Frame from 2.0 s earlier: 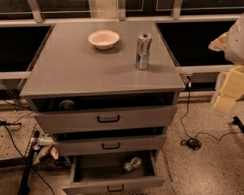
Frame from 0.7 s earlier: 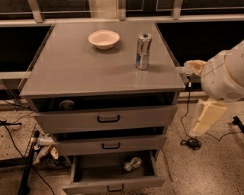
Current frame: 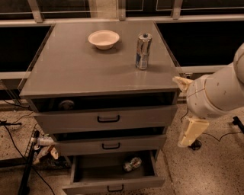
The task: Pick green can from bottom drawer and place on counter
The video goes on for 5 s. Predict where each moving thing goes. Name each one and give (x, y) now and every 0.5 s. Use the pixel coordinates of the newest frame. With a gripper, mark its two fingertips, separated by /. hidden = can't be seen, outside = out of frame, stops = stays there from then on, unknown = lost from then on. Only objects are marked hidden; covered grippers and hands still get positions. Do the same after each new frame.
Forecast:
robot gripper with yellow fingers: (173, 79)/(180, 146) (170, 95)/(184, 157) (168, 105)/(185, 162) (166, 113)/(186, 164) (164, 118)/(186, 167) (157, 130)/(180, 175) (152, 140)/(173, 181) (151, 143)/(170, 183) (150, 150)/(166, 181) (150, 157)/(160, 176) (149, 165)/(154, 172)

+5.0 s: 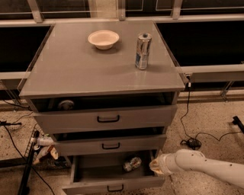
robot gripper with yellow fingers: (149, 165)/(154, 172) (148, 166)/(153, 172) (147, 166)/(152, 173) (141, 167)/(145, 173) (138, 167)/(142, 172) (136, 166)/(140, 172) (134, 165)/(138, 171) (132, 163)/(137, 172) (130, 159)/(135, 174) (129, 158)/(134, 173) (128, 158)/(133, 173)

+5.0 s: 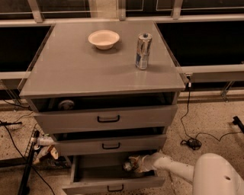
green and silver soda can: (132, 164) (132, 164) (132, 164) (132, 164) (131, 164) (131, 164) (132, 165) (136, 166) (138, 168) (140, 168) (141, 167)
robot gripper with yellow fingers: (128, 158)/(133, 173) (128, 157)/(132, 172) (128, 158)/(132, 171) (128, 158)/(132, 171) (128, 158)/(132, 171) (128, 158)/(132, 171) (129, 158)/(133, 172) (133, 159)/(138, 174) (135, 160)/(141, 175) (136, 160)/(144, 175) (136, 159)/(145, 174)

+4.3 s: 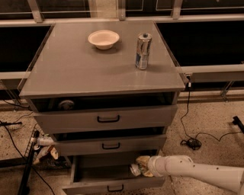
green and silver soda can: (140, 168) (140, 168) (141, 167) (142, 166) (142, 163) (144, 153) (144, 148) (144, 141) (147, 118) (148, 96) (146, 86)
robot gripper with yellow fingers: (136, 160)/(143, 175) (136, 159)/(145, 174) (136, 158)/(146, 173) (136, 157)/(147, 172) (136, 154)/(148, 169) (138, 145)/(150, 159) (138, 140)/(151, 154) (137, 132)/(151, 147) (139, 109)/(155, 124) (140, 87)/(157, 104) (137, 77)/(155, 94)

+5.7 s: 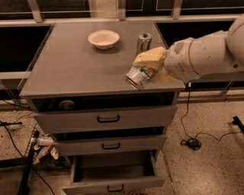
green and silver soda can: (143, 73) (133, 65) (122, 58) (117, 57) (113, 59) (116, 64) (119, 69) (120, 70) stops
robot gripper with yellow fingers: (133, 64)/(152, 82) (123, 56)/(141, 74) (113, 47)/(131, 67) (107, 47)/(125, 67) (103, 49)/(121, 69) (106, 54)/(123, 74) (110, 59)/(125, 78) (111, 61)/(125, 80) (111, 62)/(125, 81) (110, 62)/(124, 81) (109, 62)/(126, 80)

